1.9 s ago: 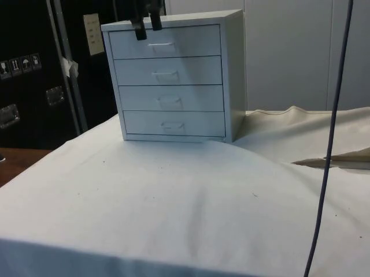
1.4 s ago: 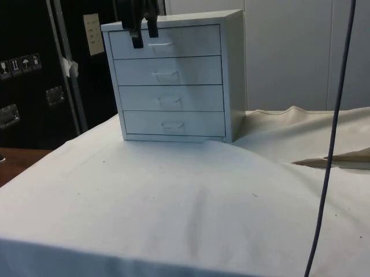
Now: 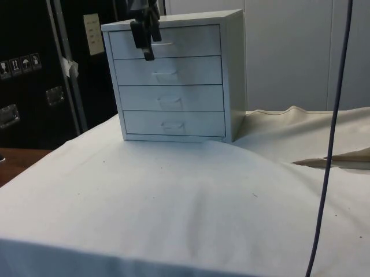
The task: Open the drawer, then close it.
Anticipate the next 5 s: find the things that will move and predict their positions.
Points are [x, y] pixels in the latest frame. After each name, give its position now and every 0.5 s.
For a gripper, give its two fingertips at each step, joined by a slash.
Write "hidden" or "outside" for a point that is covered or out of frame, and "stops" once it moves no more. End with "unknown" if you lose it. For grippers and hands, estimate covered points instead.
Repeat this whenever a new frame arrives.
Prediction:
black robot gripper: [150, 59]/[157, 40] [150, 65]/[158, 44] [154, 62]/[159, 45] [157, 59]/[159, 50] [155, 54]/[155, 47] [151, 49]/[152, 43] [147, 46]/[150, 37] [146, 50]/[153, 30] [150, 59]/[158, 35] [154, 62]/[159, 45] [157, 59]/[158, 54]

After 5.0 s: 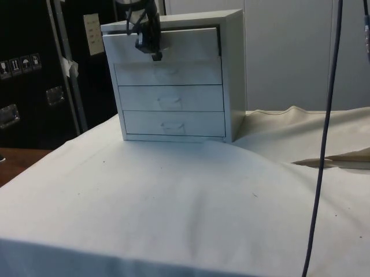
white metal drawer: [161, 46] [159, 46] [156, 48] [153, 50] [150, 52] [149, 53] [150, 59] [152, 66] stops
black robot gripper: [157, 59]/[158, 54] [153, 60]/[154, 54] [147, 63]/[148, 58] [141, 68]/[142, 62] [136, 72]/[137, 67] [133, 73]/[135, 68] [130, 79]/[135, 60] [125, 91]/[135, 54] [124, 108]/[135, 70] [126, 114]/[135, 87] [131, 104]/[135, 94]

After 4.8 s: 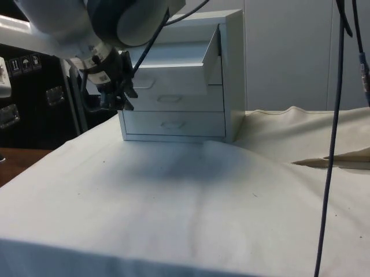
white metal drawer: [152, 66] [152, 66] [152, 66] [152, 61] [154, 54] [156, 50] [159, 47] [162, 45] [165, 43] [164, 43] [161, 44]
black robot gripper: [130, 109]/[135, 96] [134, 96]/[135, 91] [137, 86]/[138, 82] [138, 74]/[139, 70] [141, 63]/[142, 59] [145, 56]/[146, 51] [151, 51]/[152, 47] [156, 47]/[157, 43] [161, 44]/[161, 40] [159, 45]/[160, 41] [156, 46]/[156, 42]

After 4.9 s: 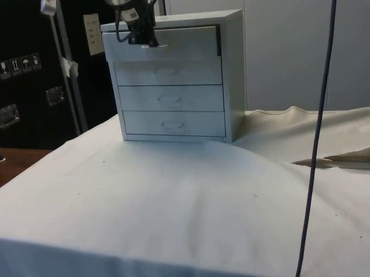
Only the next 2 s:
black robot gripper: [154, 46]/[155, 42] [160, 44]/[161, 40] [158, 28]/[159, 24] [150, 29]/[151, 25] [142, 30]/[143, 26]

